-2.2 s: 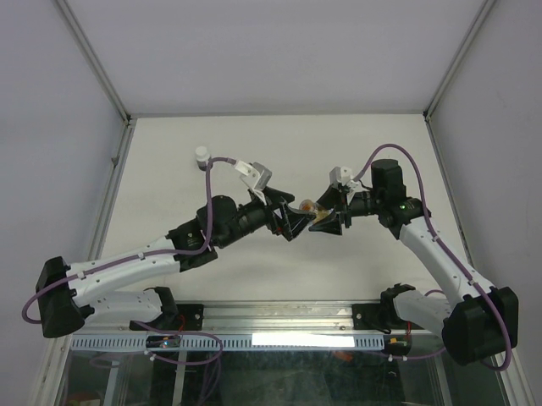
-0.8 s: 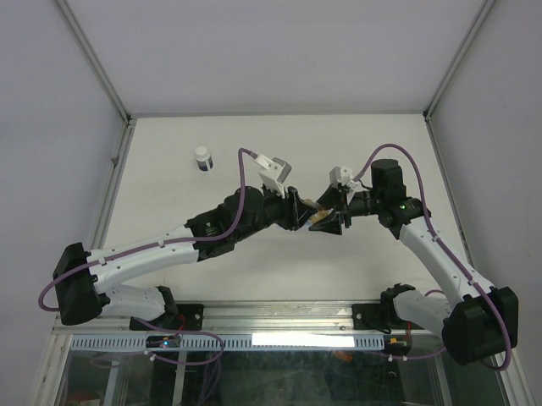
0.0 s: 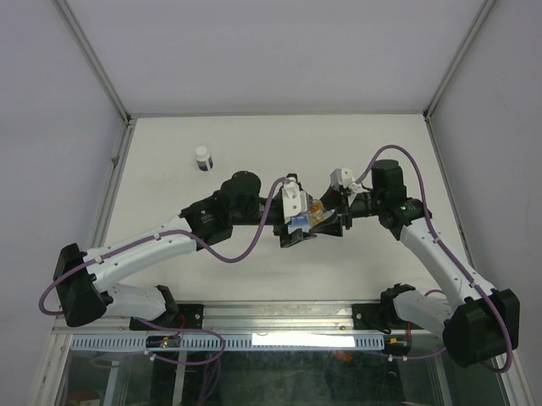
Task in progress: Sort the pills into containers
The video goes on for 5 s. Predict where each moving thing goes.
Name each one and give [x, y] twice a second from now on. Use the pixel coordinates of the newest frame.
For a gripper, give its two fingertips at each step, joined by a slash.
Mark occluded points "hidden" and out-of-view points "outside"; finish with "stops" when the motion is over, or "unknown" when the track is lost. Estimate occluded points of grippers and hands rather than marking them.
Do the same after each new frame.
clear bottle of orange pills: [317, 211] [317, 211] [318, 210] [318, 210] [318, 210] [318, 210] [317, 213] [299, 216] [258, 187] [234, 160] [233, 150]
robot's left gripper: [313, 200]/[317, 235] [294, 190]/[312, 216] [305, 193]/[324, 208] [312, 197]/[323, 207] [314, 198]/[324, 208] [315, 199]/[324, 208] [313, 201]/[321, 211] [297, 202]/[306, 210] [244, 171]/[255, 173] [225, 146]/[235, 145] [220, 142]/[239, 139]
robot's right gripper: [309, 229]/[307, 212] [309, 227]/[308, 210] [309, 227]/[308, 210] [309, 227]/[309, 210] [309, 226]/[309, 210] [309, 225]/[309, 209] [309, 230]/[309, 204] [310, 232]/[310, 202] [311, 228]/[312, 198] stops

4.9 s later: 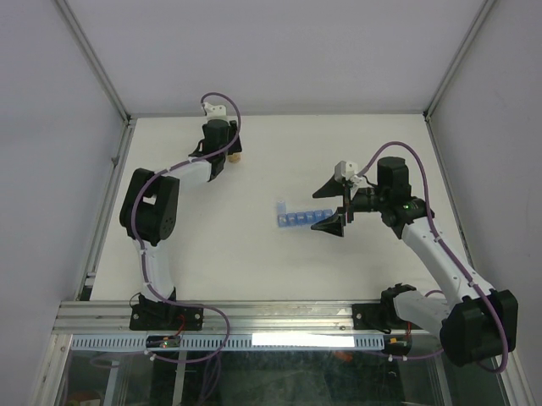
robot's left gripper: [222, 141]/[237, 140] [222, 140]/[247, 140] [244, 195]/[255, 198] [248, 207]/[258, 207] [255, 204]/[263, 203] [260, 202]/[268, 201] [269, 201]/[274, 201] [279, 210]/[282, 211] [279, 217]/[281, 217] [278, 221]/[279, 221] [278, 214]/[278, 214]
robot's right gripper: [311, 226]/[312, 196] [310, 228]/[311, 201] [308, 243]/[303, 220] [309, 230]/[306, 209] [309, 227]/[308, 212] [307, 226]/[306, 215] [304, 228]/[302, 218] stops

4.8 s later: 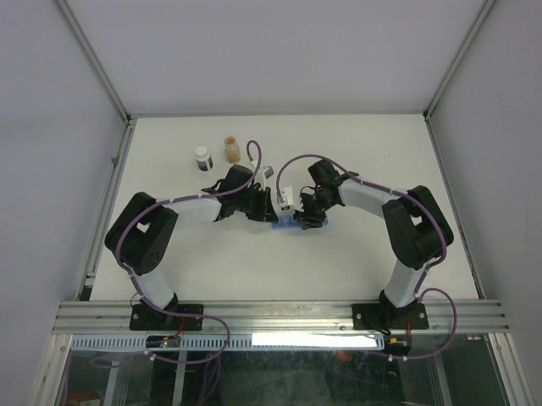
robot's left gripper: [278, 220]/[278, 220] [278, 212]/[279, 212] [278, 219]/[279, 219] [270, 210]/[274, 211] [241, 188]/[260, 202] [221, 145]/[244, 161] [199, 125]/[220, 152] [200, 130]/[221, 158] stops
robot's right gripper: [302, 228]/[301, 217] [302, 228]/[301, 217] [302, 228]/[301, 217] [302, 233]/[300, 213] [310, 222]/[312, 195] [336, 164]/[361, 134] [367, 144]/[405, 116] [371, 140]/[409, 117] stops

